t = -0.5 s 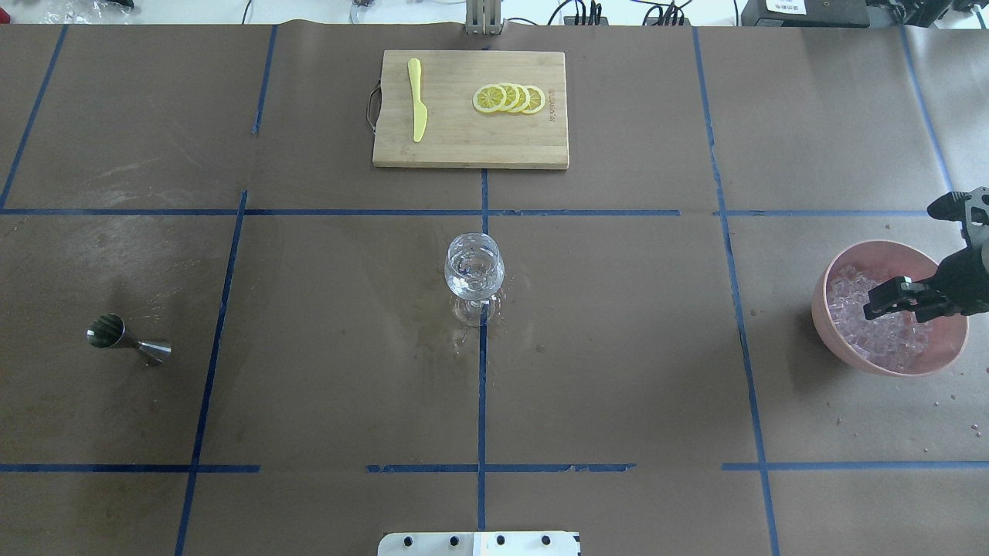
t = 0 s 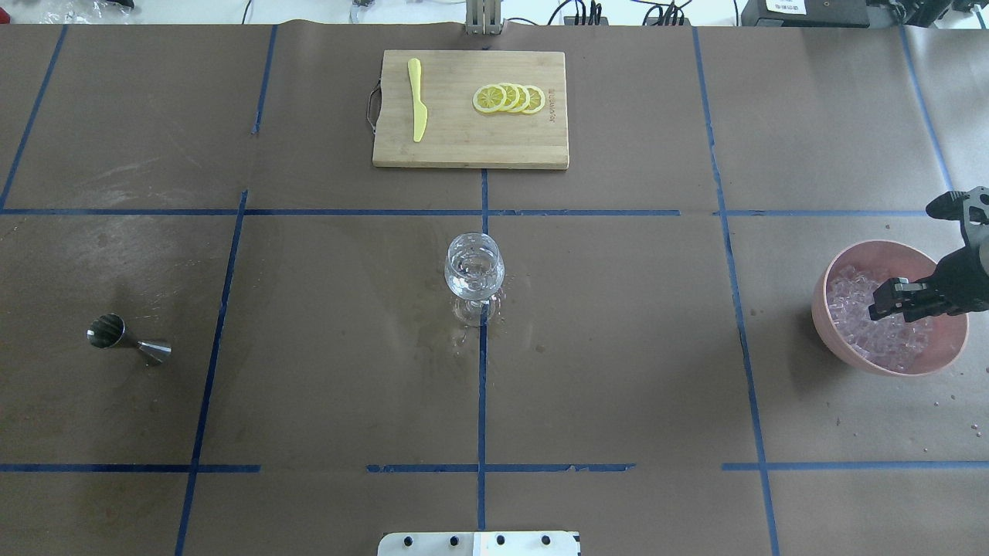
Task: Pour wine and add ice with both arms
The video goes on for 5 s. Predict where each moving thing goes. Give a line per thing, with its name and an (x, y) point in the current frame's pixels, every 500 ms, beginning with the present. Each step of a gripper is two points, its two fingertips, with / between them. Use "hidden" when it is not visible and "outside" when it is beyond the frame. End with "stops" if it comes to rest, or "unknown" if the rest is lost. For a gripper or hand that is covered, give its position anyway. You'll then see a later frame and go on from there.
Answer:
clear ice cube: (872, 310) (811, 273) (750, 236) (672, 210) (544, 215) (465, 229) (470, 252) (472, 267) stops
robot's right gripper: (887, 317)/(912, 319) (894, 296)/(908, 297) (833, 229)/(847, 231) (602, 212)/(617, 218) (457, 205)/(474, 214) (462, 219)/(479, 227) (467, 244)/(484, 252) (456, 243)/(495, 261) (560, 197)/(604, 220) (799, 121)/(840, 137) (987, 86)/outside

